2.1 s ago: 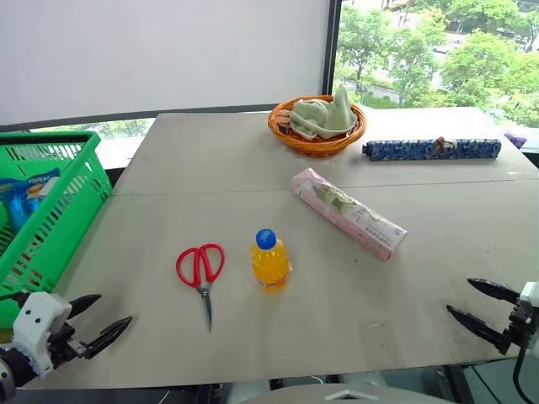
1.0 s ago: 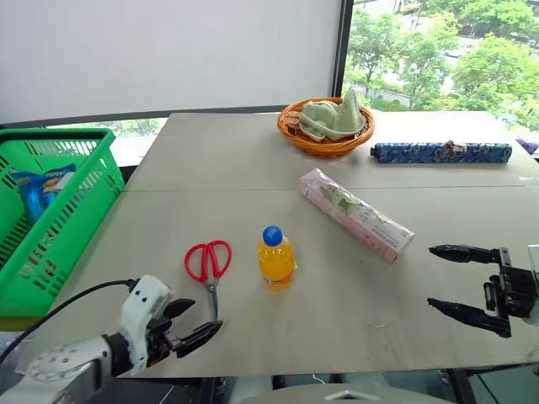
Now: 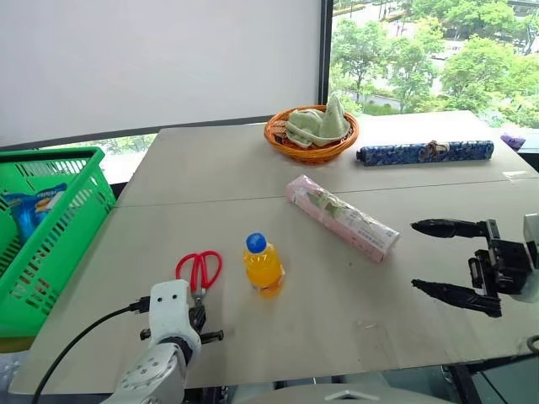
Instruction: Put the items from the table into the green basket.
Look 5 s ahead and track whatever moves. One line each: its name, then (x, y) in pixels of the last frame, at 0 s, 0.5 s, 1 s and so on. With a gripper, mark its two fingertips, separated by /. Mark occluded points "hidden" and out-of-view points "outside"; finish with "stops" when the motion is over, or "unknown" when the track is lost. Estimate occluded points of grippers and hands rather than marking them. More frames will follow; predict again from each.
red-handled scissors: (199, 284) (168, 265) (182, 202) (202, 170) (207, 166) (211, 165) (213, 164) (210, 165) (200, 167) (193, 168) (186, 169)
orange drink bottle with blue cap: (264, 266) (255, 263) (257, 260) (255, 259) (270, 257) (298, 256) (324, 252) (336, 241) (331, 240) (253, 178) (175, 117)
long pink package: (342, 218) (335, 215) (338, 212) (336, 209) (334, 209) (337, 210) (339, 211) (338, 210) (332, 209) (326, 207) (321, 206)
left gripper: (195, 306)/(203, 306) (167, 281)/(174, 282) (179, 209)/(196, 214) (200, 173)/(229, 184) (208, 179)/(236, 198) (244, 212)/(264, 239) (278, 236)/(292, 269) (309, 223)/(319, 258) (326, 219)/(323, 258) (244, 174)/(253, 198) (161, 130)/(184, 138)
right gripper: (410, 225)/(411, 282) (409, 214)/(407, 269) (414, 208)/(402, 253) (418, 211)/(398, 243) (411, 221)/(395, 254) (401, 227)/(393, 264) (393, 230)/(390, 270) (391, 224)/(384, 263) (387, 219)/(377, 256) (382, 195)/(370, 234) (377, 172)/(362, 212)

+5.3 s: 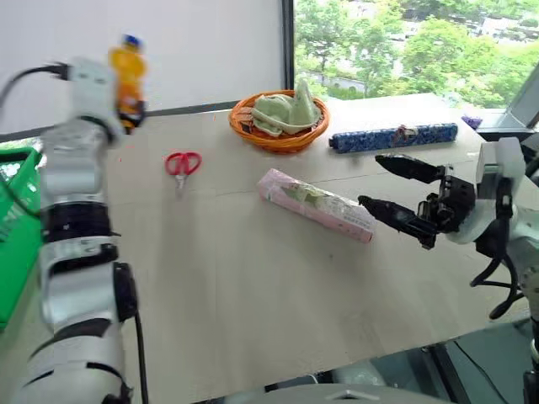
red-handled scissors: (182, 170) (227, 157) (238, 156) (223, 159) (200, 168) (154, 185) (136, 190) (156, 178) (208, 159) (234, 153) (231, 153)
long pink package: (318, 205) (355, 210) (363, 212) (352, 209) (335, 208) (298, 206) (284, 178) (172, 110) (50, 112) (20, 134) (49, 141)
left gripper: (112, 103)/(142, 102) outside (67, 118)/(109, 126) (264, 160)/(277, 179) (332, 187)/(327, 207) (323, 198)/(319, 220) (322, 174)/(318, 195) (206, 105)/(202, 125) (66, 102)/(69, 121) (18, 115)/(27, 134) (34, 107)/(54, 125)
right gripper: (375, 157)/(358, 199) (344, 167)/(336, 214) (351, 173)/(341, 216) (391, 195)/(374, 226) (406, 212)/(384, 240) (410, 216)/(385, 241) (404, 206)/(378, 232) (370, 179)/(349, 212) (331, 166)/(318, 205) (317, 169)/(305, 209) (318, 176)/(307, 215)

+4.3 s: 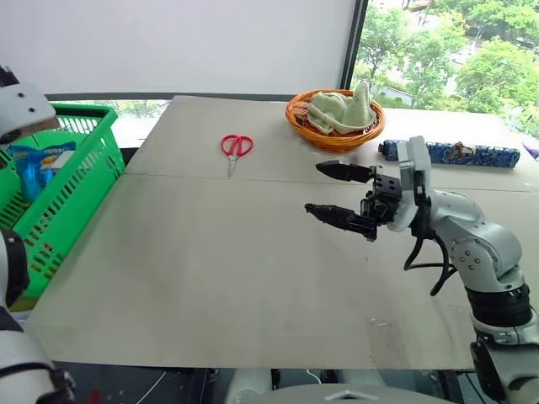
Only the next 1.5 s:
red-handled scissors: (235, 152) (232, 153) (227, 157) (224, 160)
long pink package: (8, 131) (37, 139) (42, 168) (35, 195)
left gripper: (12, 118)/(17, 137) (27, 110)/(43, 128) (118, 128)/(136, 146) (202, 148)/(219, 167)
right gripper: (316, 166)/(304, 206) (318, 173)/(306, 212) (339, 185)/(324, 218) (359, 194)/(342, 222)

